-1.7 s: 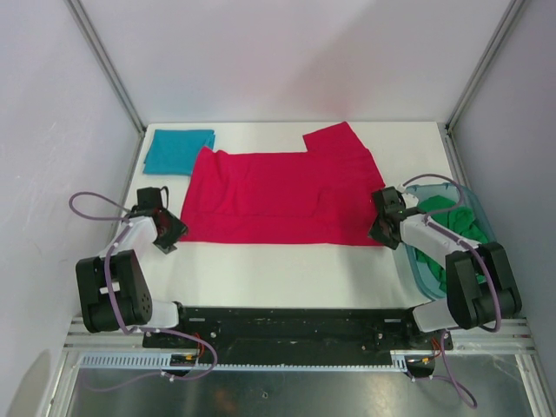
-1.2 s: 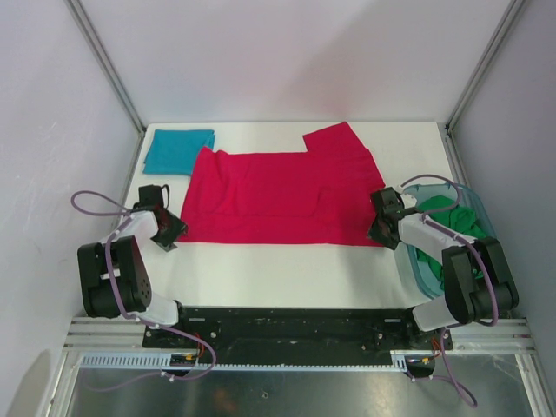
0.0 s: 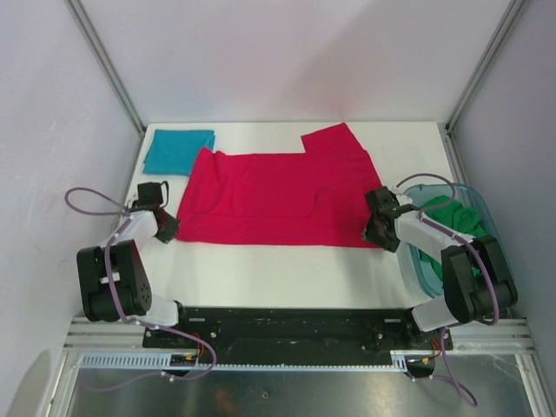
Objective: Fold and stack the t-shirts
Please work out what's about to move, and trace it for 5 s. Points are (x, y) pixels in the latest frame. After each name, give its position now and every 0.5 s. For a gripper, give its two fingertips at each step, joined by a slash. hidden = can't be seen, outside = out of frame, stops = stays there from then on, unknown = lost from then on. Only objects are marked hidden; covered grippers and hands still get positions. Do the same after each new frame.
red t-shirt: (286, 195) (282, 198) (279, 201) (279, 210) (283, 227) (283, 232) stops
robot's left gripper: (174, 235)/(174, 235) (165, 244)/(165, 244) (166, 246)/(166, 246) (167, 258)/(167, 258) (164, 271)/(164, 271) (150, 275)/(165, 247) (168, 198)/(184, 189) (183, 182)/(192, 178) (189, 184)/(195, 182) (186, 174)/(192, 172) (187, 179)/(192, 177)
robot's right gripper: (370, 240)/(386, 247) (365, 244)/(382, 251) (374, 245)/(375, 245) (380, 252)/(380, 252) (384, 279)/(384, 279) (378, 270)/(396, 285) (359, 219)/(379, 229) (353, 193)/(371, 201) stops

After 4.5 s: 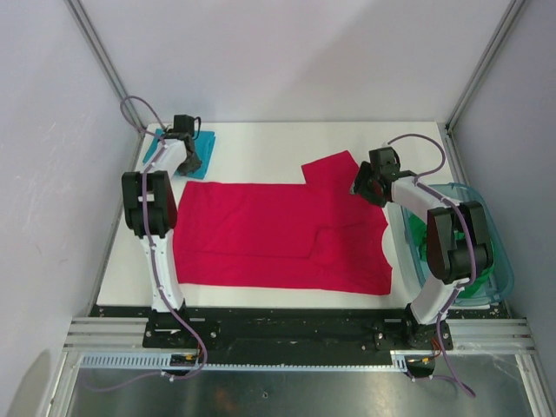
robot's left gripper: (186, 174)/(192, 172) (187, 179)/(192, 177) (188, 182)/(193, 180) (190, 182)/(190, 182) (188, 182)/(188, 182) (188, 182)/(188, 182) (188, 182)/(188, 182) (188, 182)/(188, 182) (184, 173)/(184, 173) (183, 171)/(183, 171) (176, 183)/(176, 183)
robot's right gripper: (352, 193)/(370, 201) (353, 194)/(370, 201) (353, 195)/(370, 202) (351, 191)/(368, 198) (350, 162)/(366, 168) (351, 157)/(361, 159) (348, 159)/(355, 161) (350, 159)/(350, 159) (358, 160)/(358, 160) (363, 152)/(363, 152) (364, 184)/(364, 184)

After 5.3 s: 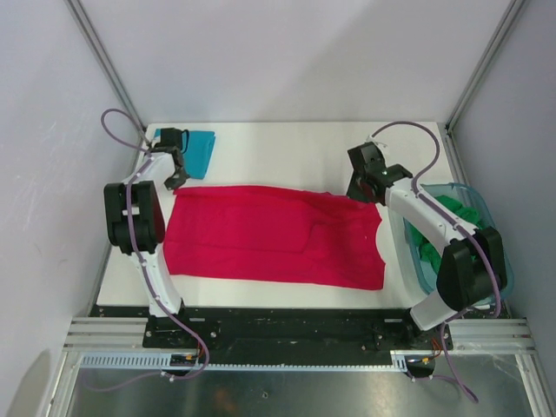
robot's left gripper: (175, 188)/(175, 188) (175, 176)/(175, 176) (175, 170)/(175, 170) (175, 179)/(175, 179) (177, 196)/(177, 196) (173, 189)/(173, 189) (174, 204)/(174, 204) (173, 205)/(173, 205) (170, 208)/(170, 208) (173, 220)/(173, 220) (169, 220)/(169, 220)
robot's right gripper: (355, 196)/(355, 196) (369, 176)/(369, 176) (368, 175)/(368, 175) (357, 206)/(357, 206) (356, 234)/(356, 234) (363, 223)/(363, 223) (364, 238)/(364, 238) (369, 240)/(369, 240) (370, 243)/(370, 243) (368, 259)/(368, 259) (373, 255)/(373, 255)

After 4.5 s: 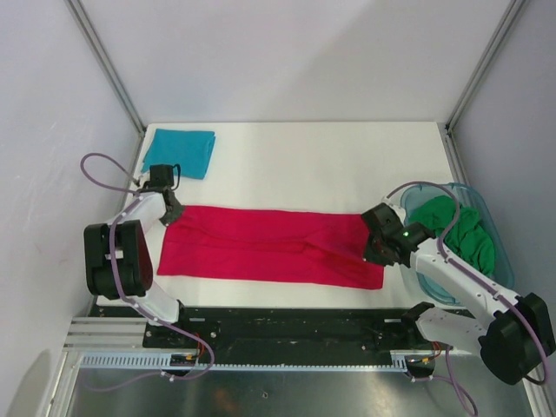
robot's left gripper: (173, 220)/(173, 220) (169, 220)/(169, 220) (162, 227)/(175, 217) (170, 215)/(175, 211) (176, 216)/(181, 212) (188, 213)/(194, 209) (190, 212)/(197, 208) stops
robot's right gripper: (368, 259)/(368, 259) (373, 255)/(373, 255) (371, 257)/(371, 257) (364, 256)/(364, 256) (357, 261)/(366, 263) (341, 239)/(352, 241) (327, 230)/(338, 231) (328, 232)/(330, 232) (322, 234)/(322, 234) (310, 252)/(310, 252) (305, 259)/(305, 259)

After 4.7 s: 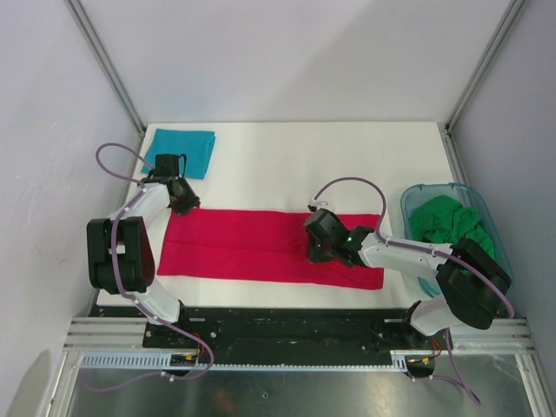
red t-shirt: (271, 248) (271, 248) (271, 248) (272, 248) (272, 248) (272, 248) (272, 248) (273, 243) (272, 228) (272, 211) (273, 206)
robot's left gripper: (192, 210)/(198, 207) (192, 211)/(198, 207) (195, 212)/(201, 208) (204, 214)/(211, 210) (213, 214)/(221, 210) (214, 214)/(222, 210) (214, 214)/(222, 210) (215, 213)/(223, 209) (223, 221)/(231, 218) (235, 239)/(244, 237) (245, 256)/(255, 256)
robot's right gripper: (308, 256)/(308, 256) (304, 259)/(304, 259) (299, 262)/(301, 262) (316, 251)/(327, 251) (355, 271)/(368, 277) (357, 285)/(368, 294) (358, 280)/(367, 289) (366, 265)/(371, 271) (360, 211)/(364, 215) (349, 163)/(354, 166) (344, 151)/(356, 156)

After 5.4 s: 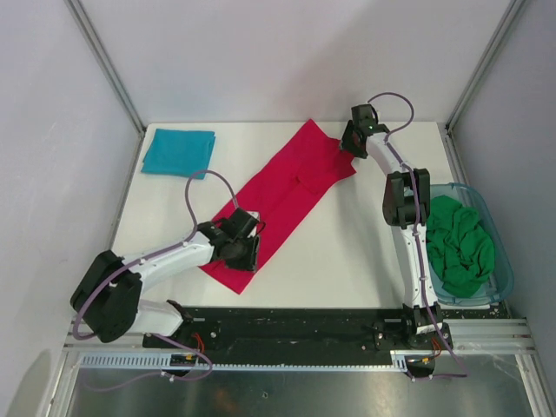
red t-shirt: (274, 205) (274, 204) (277, 205) (285, 207) (294, 210) stops
robot's left gripper: (244, 268)/(255, 270) (246, 278)/(255, 280) (253, 279)/(253, 279) (281, 280)/(281, 280) (304, 283)/(304, 283) (307, 288)/(308, 289) (294, 270)/(307, 275) (263, 278)/(272, 280) (269, 285)/(276, 287) (273, 291)/(275, 292) (265, 295)/(265, 295)
robot's right gripper: (344, 151)/(357, 156) (346, 151)/(358, 156) (346, 150)/(359, 156) (354, 150)/(363, 154) (357, 146)/(362, 149) (357, 142)/(360, 144) (357, 139)/(372, 146) (345, 189)/(359, 197) (322, 248)/(337, 255) (321, 267)/(336, 274) (311, 286)/(327, 291)

